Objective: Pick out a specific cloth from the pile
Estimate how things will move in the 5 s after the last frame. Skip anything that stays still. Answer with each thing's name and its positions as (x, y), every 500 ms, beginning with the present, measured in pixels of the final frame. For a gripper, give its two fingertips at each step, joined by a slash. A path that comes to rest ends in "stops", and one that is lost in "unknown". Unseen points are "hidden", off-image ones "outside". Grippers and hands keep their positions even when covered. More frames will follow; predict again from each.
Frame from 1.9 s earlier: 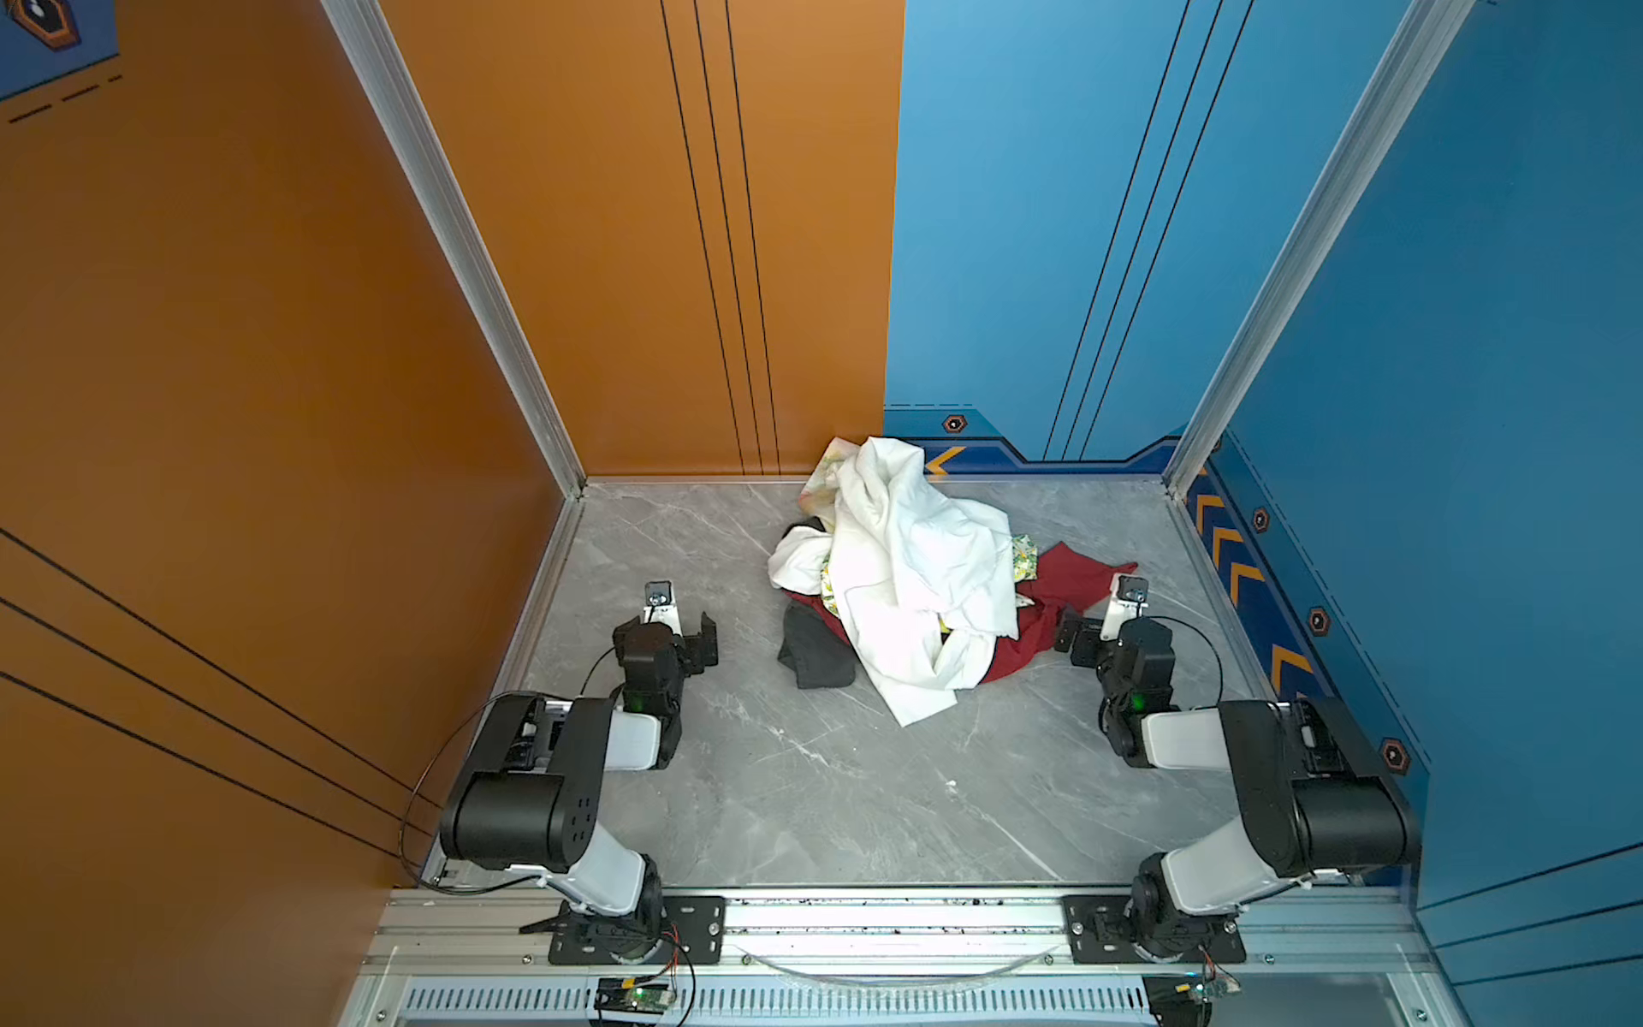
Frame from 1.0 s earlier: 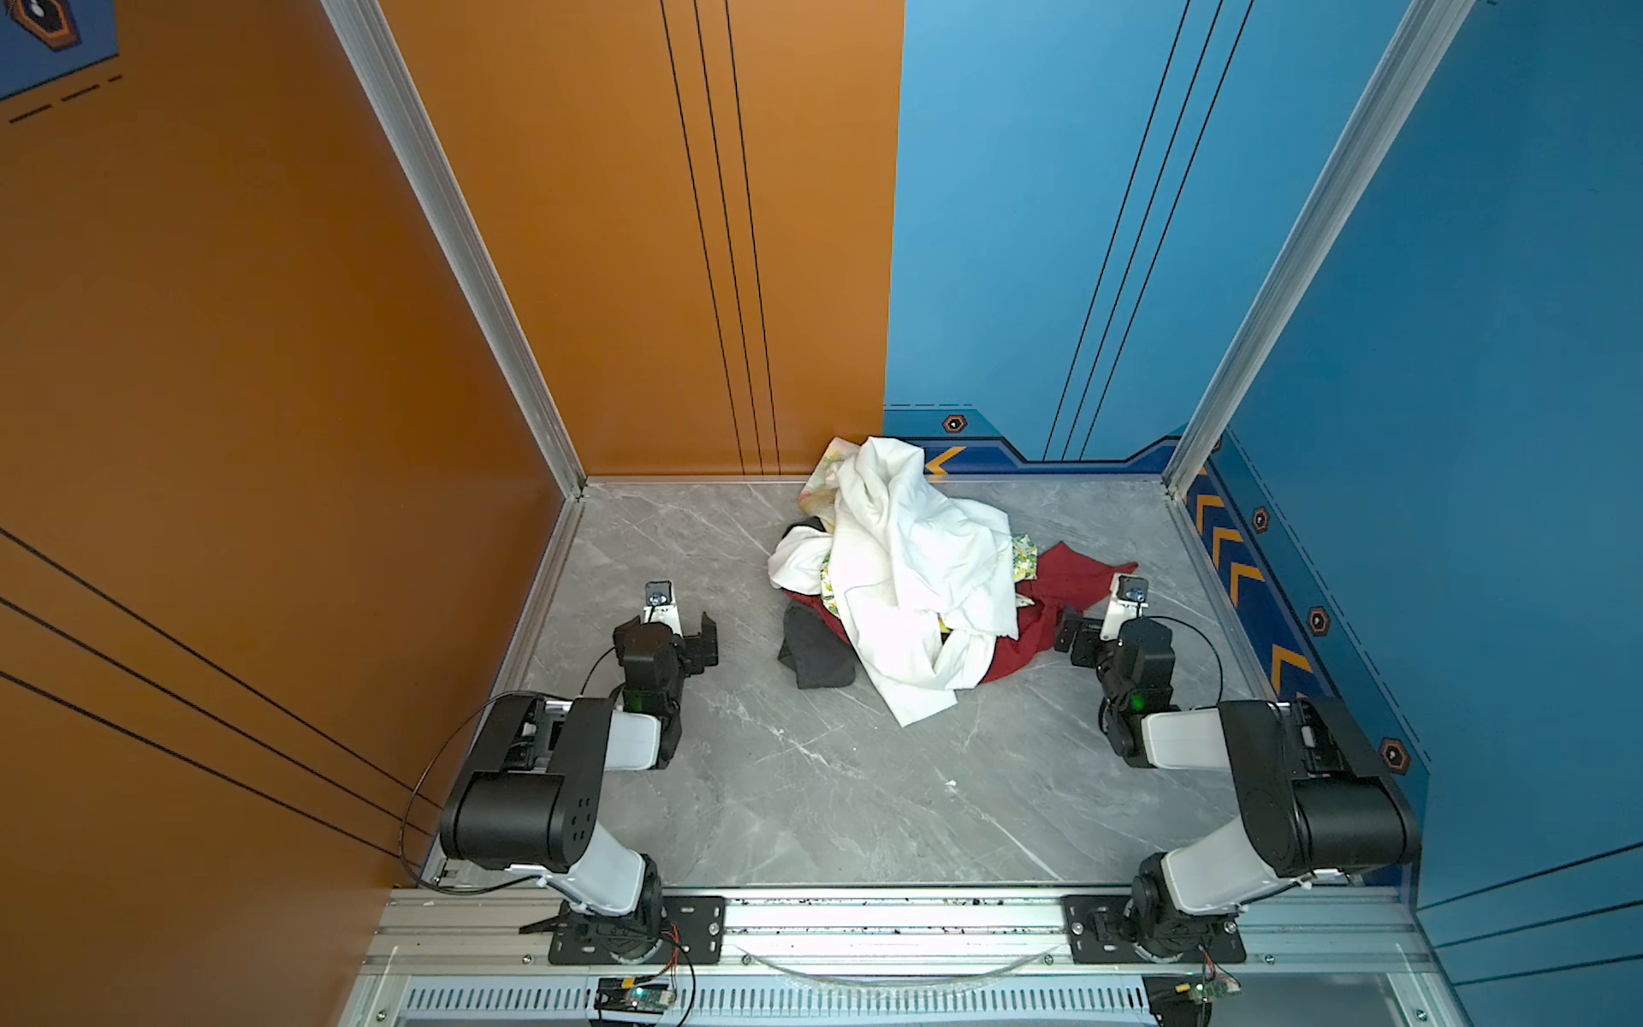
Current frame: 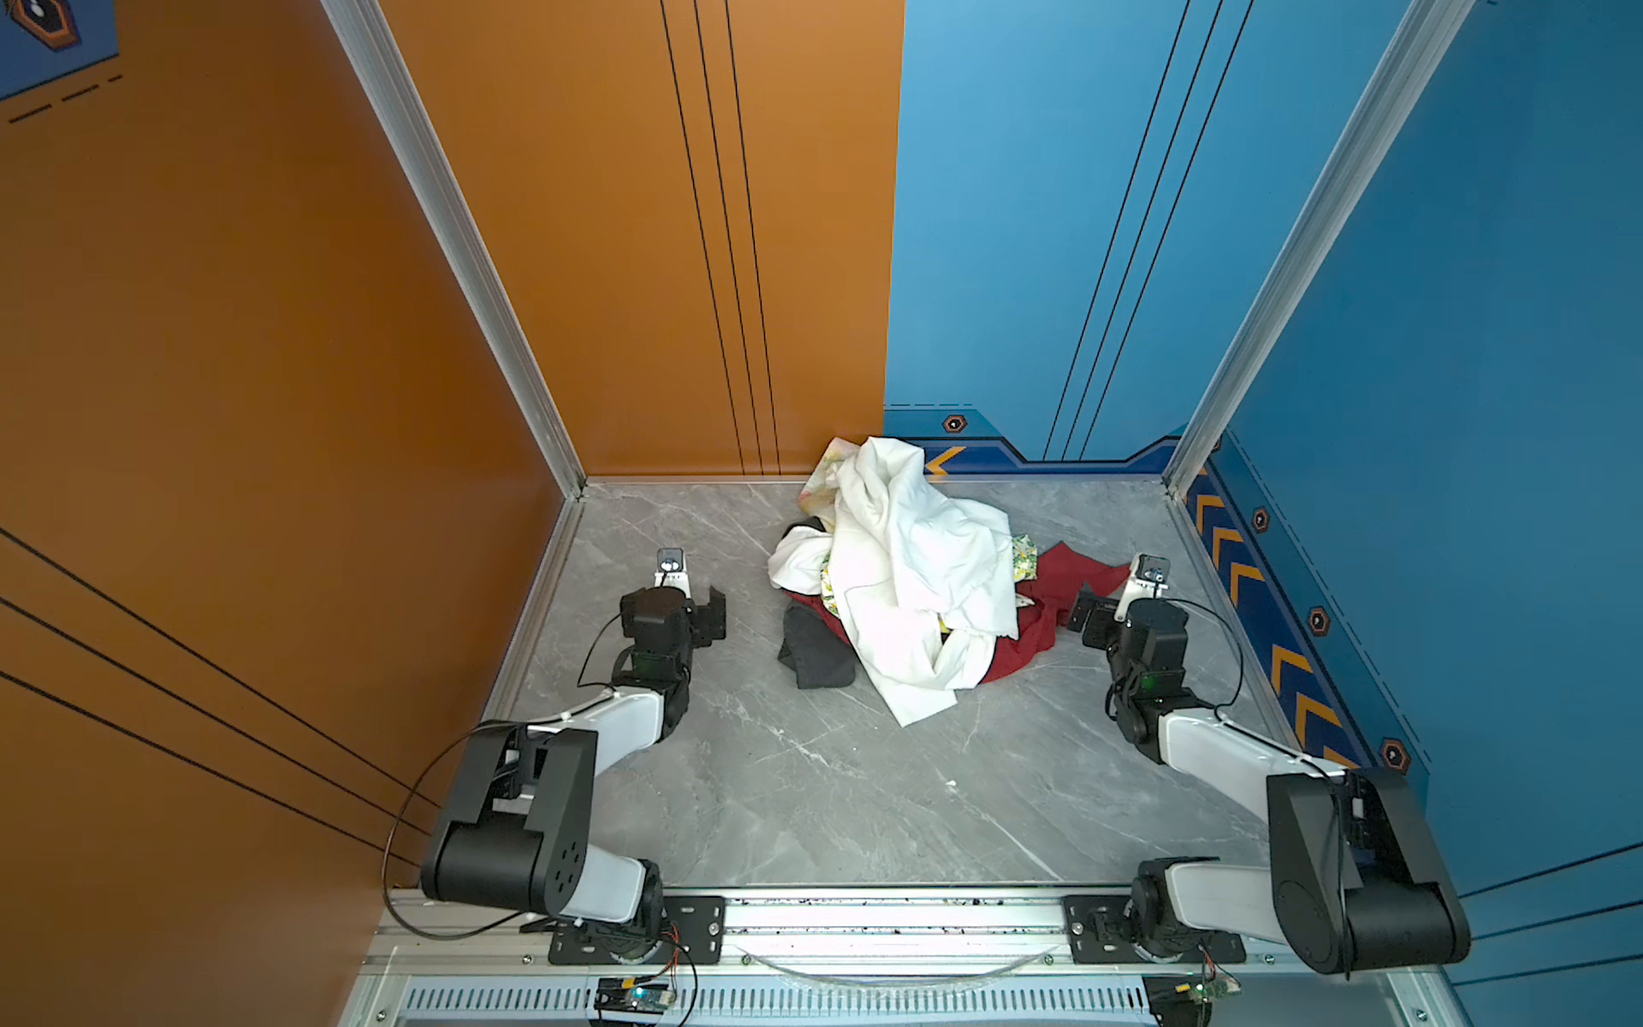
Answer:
red cloth: (1022, 603) (1022, 603) (1022, 603) (1022, 603) (1032, 579) (1056, 517) (1081, 456) (1087, 435) (1081, 440) (1076, 449) (1077, 476)
white cloth: (909, 570) (909, 570) (909, 570) (909, 570) (915, 565) (929, 553) (944, 541) (948, 541) (945, 549) stops
dark grey cloth: (816, 634) (816, 634) (816, 634) (816, 634) (828, 635) (859, 638) (889, 641) stops
left gripper: (655, 588)/(716, 588) (767, 577)/(817, 590) (861, 594)/(901, 625) (878, 626)/(916, 658) (885, 642)/(921, 675) (877, 635)/(913, 668) (868, 629)/(904, 660) (909, 592)/(945, 619) (983, 534)/(1017, 555) (1046, 483)/(1078, 499) (1064, 461)/(1087, 475)
right gripper: (1076, 596)/(1124, 596) (1067, 596)/(1101, 581) (1048, 616)/(1067, 590) (1036, 618)/(1050, 598) (1042, 576)/(1053, 561) (1073, 470)/(1086, 454) (1104, 363)/(1119, 348) (1111, 329)/(1125, 313) (1101, 343)/(1113, 324) (1095, 370)/(1107, 349) (1100, 448)/(1120, 423)

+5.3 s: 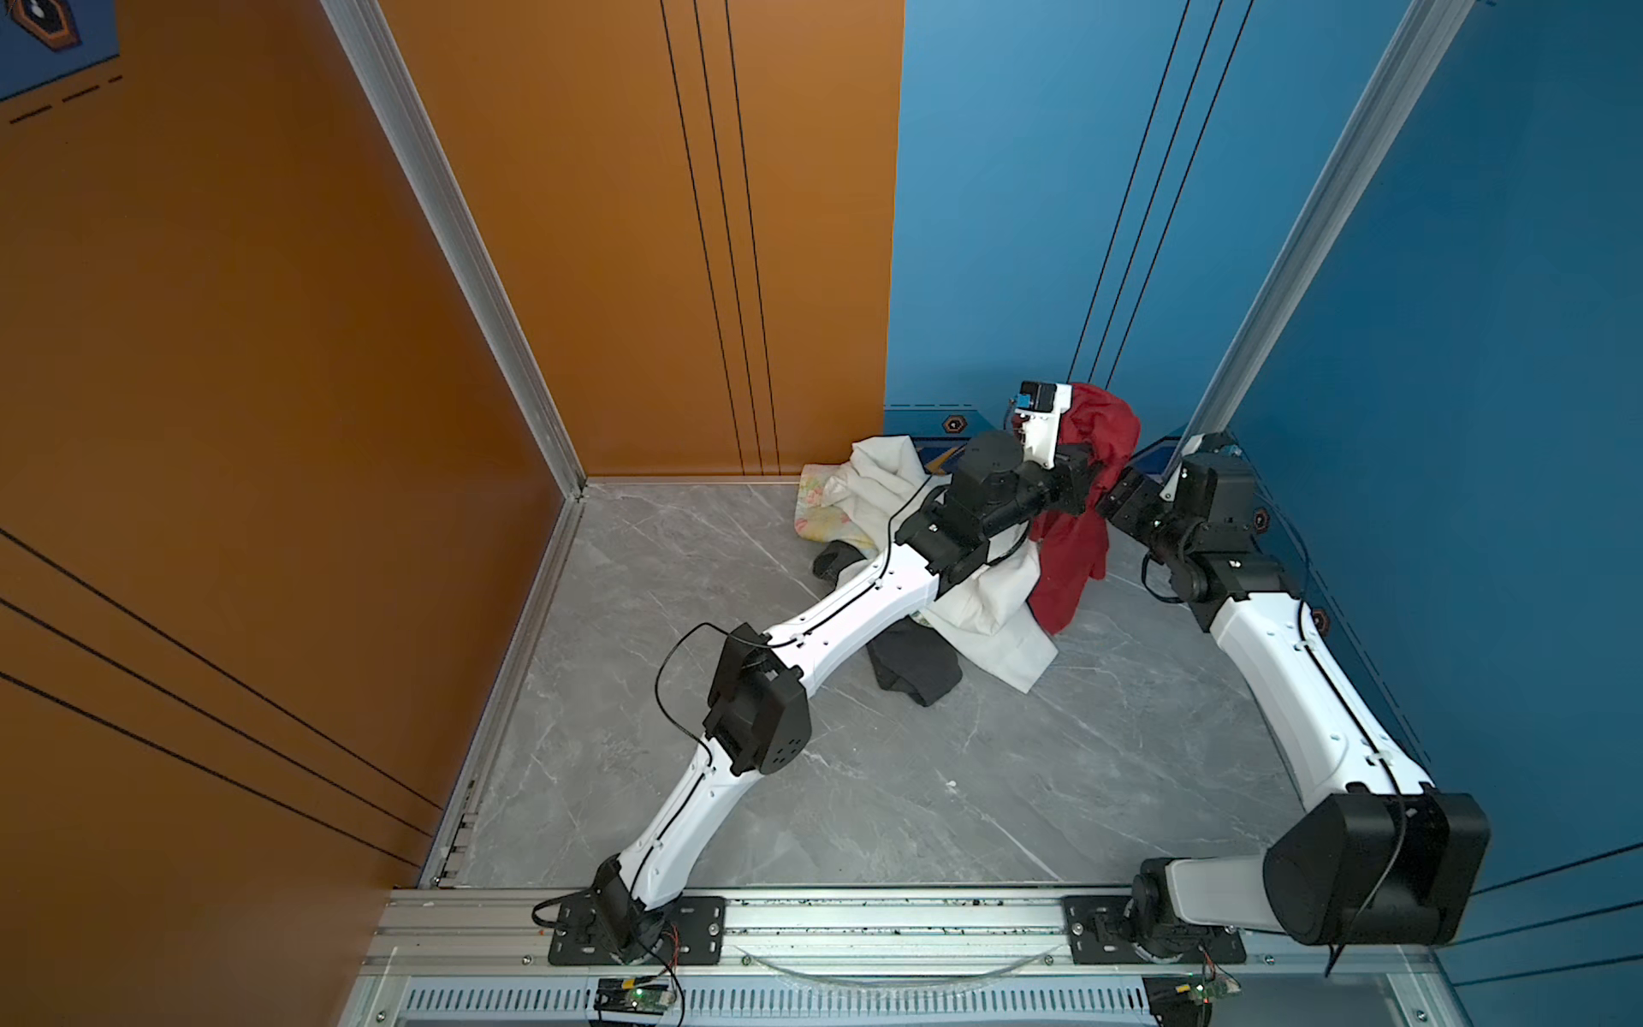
red cloth: (1078, 493) (1105, 434) (961, 421) (788, 463) (637, 508) (639, 503) (607, 507) (644, 556) (655, 583) (647, 588) (640, 589)
left gripper: (1076, 447)/(1094, 460) (1100, 398)/(1116, 413) (936, 366)/(954, 377) (760, 410)/(778, 420) (611, 457)/(629, 467) (619, 456)/(637, 466) (593, 458)/(611, 468) (632, 513)/(650, 521) (642, 548)/(658, 556) (631, 578)/(647, 572) (622, 597)/(641, 576)
right gripper: (1104, 501)/(1130, 472) (1083, 542)/(1119, 510) (1030, 560)/(1039, 518) (983, 571)/(981, 524) (943, 582)/(932, 531) (932, 592)/(917, 541) stops

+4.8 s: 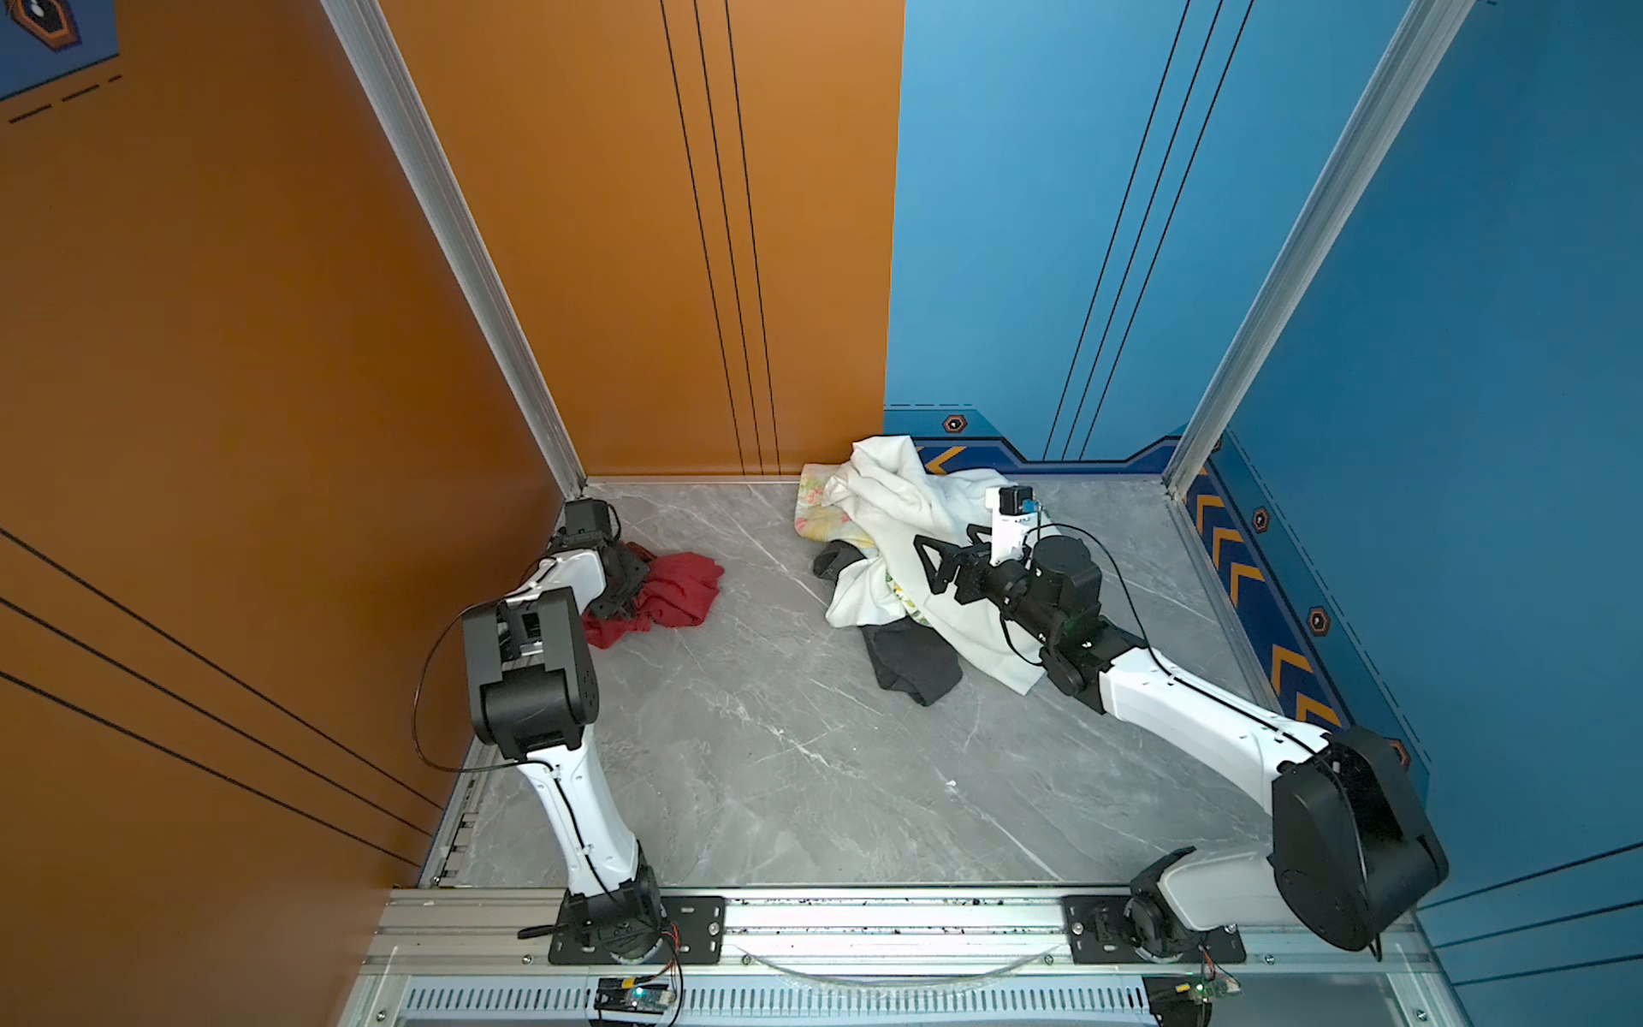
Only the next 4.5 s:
left gripper: (624, 596)/(639, 580) (618, 600)/(643, 569) (615, 591)/(648, 551) (633, 546)/(669, 524) (646, 538)/(686, 525) (639, 587)/(696, 584) (635, 604)/(693, 603) (632, 613)/(691, 613) (643, 618)/(706, 616) (645, 619)/(709, 616)
right gripper: (934, 591)/(916, 537) (931, 596)/(913, 544) (929, 598)/(909, 546) (932, 598)/(912, 543) (973, 589)/(962, 533) (1013, 604)/(1020, 562) (1034, 610)/(1067, 589) (1039, 620)/(1086, 611) (1059, 617)/(1112, 614) (1064, 616)/(1119, 614)

